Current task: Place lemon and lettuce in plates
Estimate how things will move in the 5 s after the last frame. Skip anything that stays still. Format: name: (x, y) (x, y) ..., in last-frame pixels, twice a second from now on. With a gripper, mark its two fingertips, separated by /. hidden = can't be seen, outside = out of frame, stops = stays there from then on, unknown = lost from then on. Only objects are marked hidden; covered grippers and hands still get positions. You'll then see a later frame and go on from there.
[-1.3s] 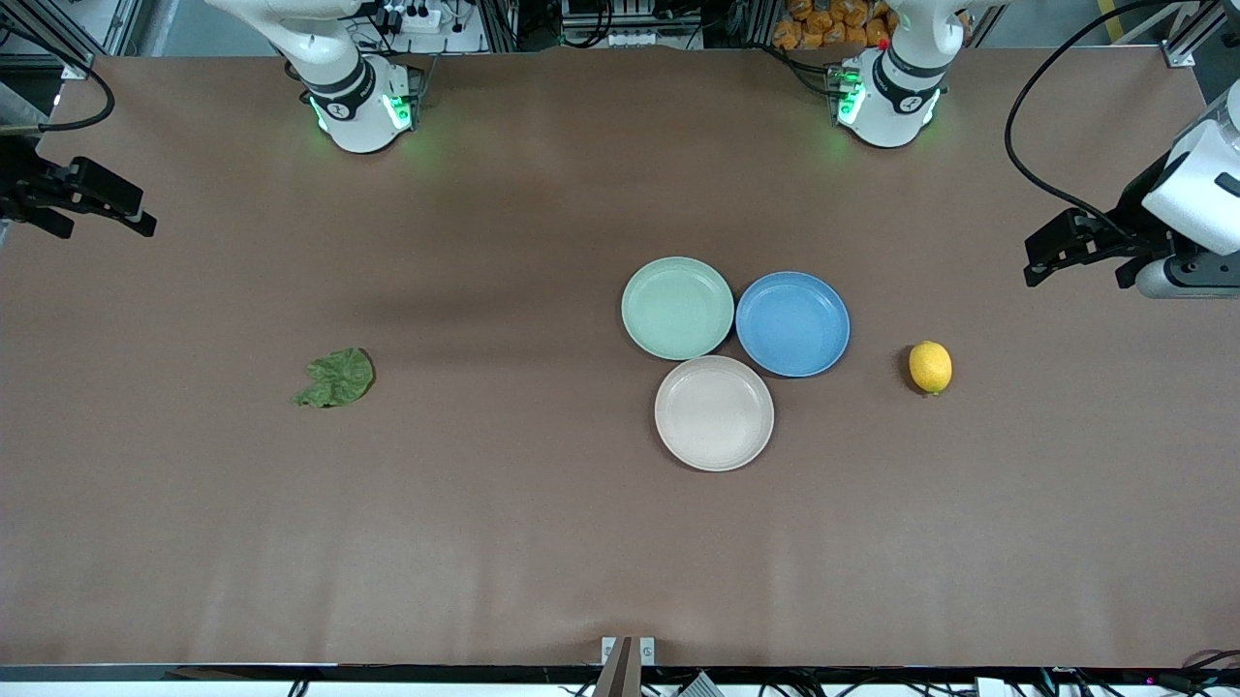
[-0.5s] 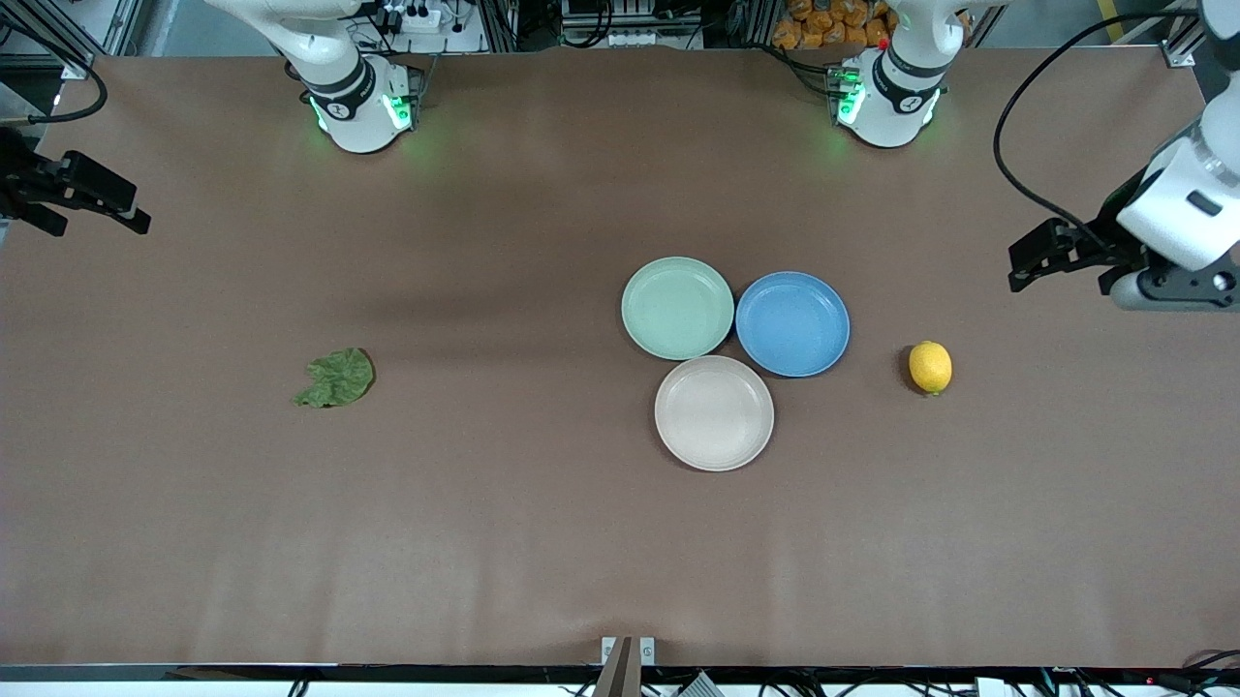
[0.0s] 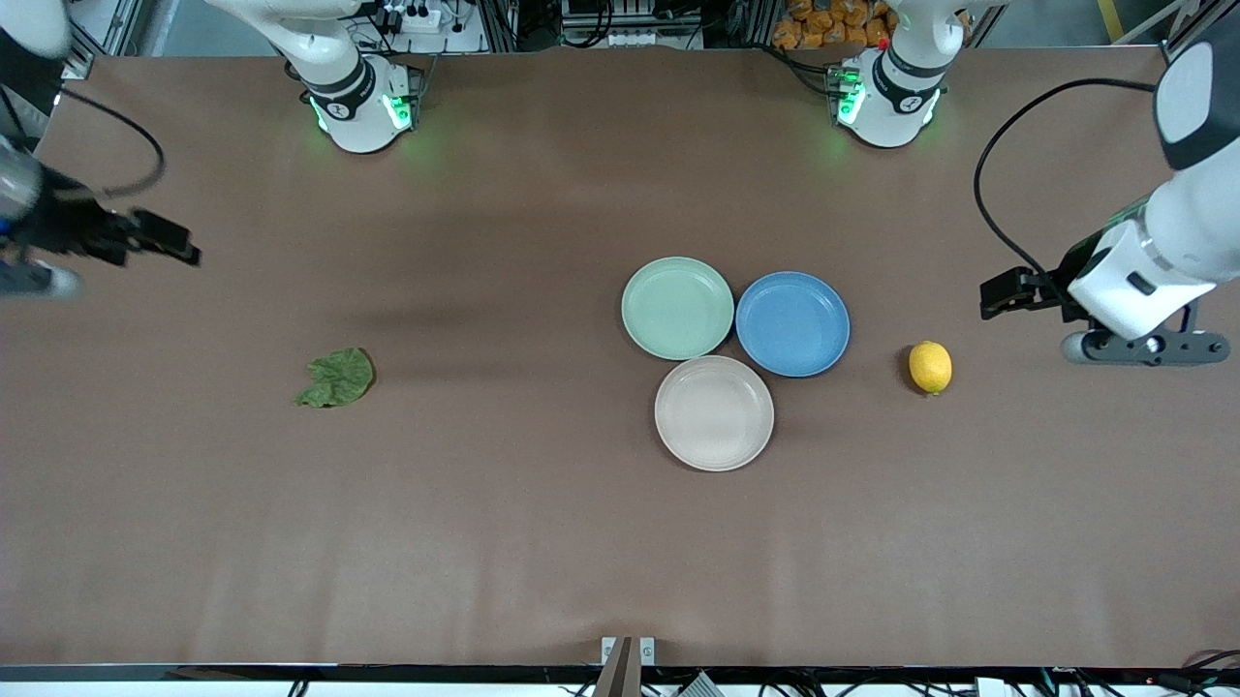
green lettuce leaf: (337, 378) (337, 378) (337, 378) (337, 378) (337, 378) (341, 363) (414, 327) (553, 286) (641, 281) (667, 299) (672, 306)
yellow lemon: (930, 368) (930, 368) (930, 368) (930, 368) (930, 368) (930, 368) (930, 368) (931, 380) (904, 407) (841, 415) (781, 408)
robot's left gripper: (984, 314)/(1058, 315) (966, 338)/(1036, 340) (947, 349)/(1012, 348) (933, 365)/(992, 368) (906, 360)/(960, 364) (900, 359)/(952, 365) (901, 361)/(952, 366) (908, 374)/(944, 377) (888, 417)/(927, 414) (828, 422)/(865, 412) (757, 423)/(792, 412)
robot's right gripper: (134, 264)/(201, 264) (220, 340)/(275, 341) (278, 381)/(327, 383) (298, 391)/(344, 390) (311, 398)/(336, 397) (318, 386)/(320, 386) (393, 346)/(395, 346) (538, 303)/(540, 303) (632, 270)/(634, 271) (652, 271)/(681, 290) (609, 284)/(653, 314)

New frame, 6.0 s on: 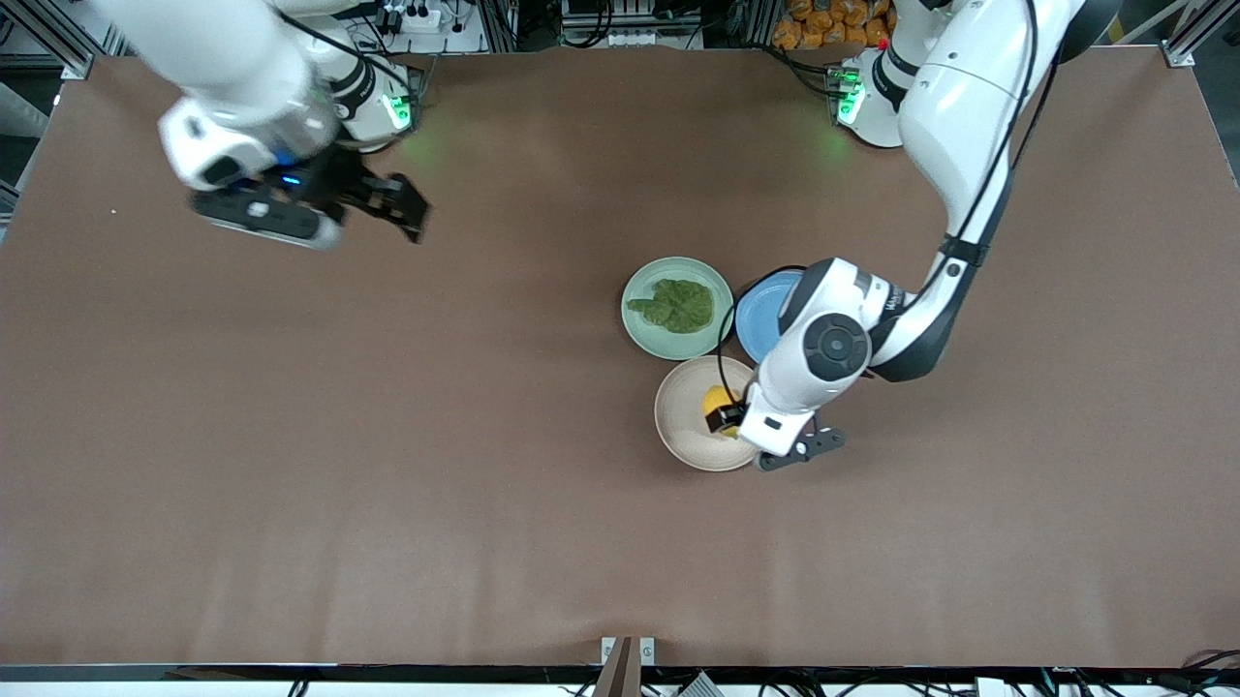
robot's left gripper: (721, 425)/(770, 409) (798, 460)/(844, 434) (863, 440)/(907, 412) (872, 383)/(920, 356) (875, 361)/(928, 339) (883, 325)/(938, 305) (925, 298)/(993, 287) (981, 274)/(1059, 268) (979, 247)/(1060, 251) (1000, 251)/(1081, 253) (1018, 257)/(1101, 259)
robot's right gripper: (343, 218)/(414, 234) (178, 209)/(253, 218) (92, 217)/(169, 225) (58, 215)/(139, 219) (52, 217)/(136, 218) (57, 216)/(142, 216) (56, 217)/(144, 217) (55, 217)/(144, 216) (65, 221)/(151, 221) (66, 227)/(151, 227) (54, 233)/(141, 234)

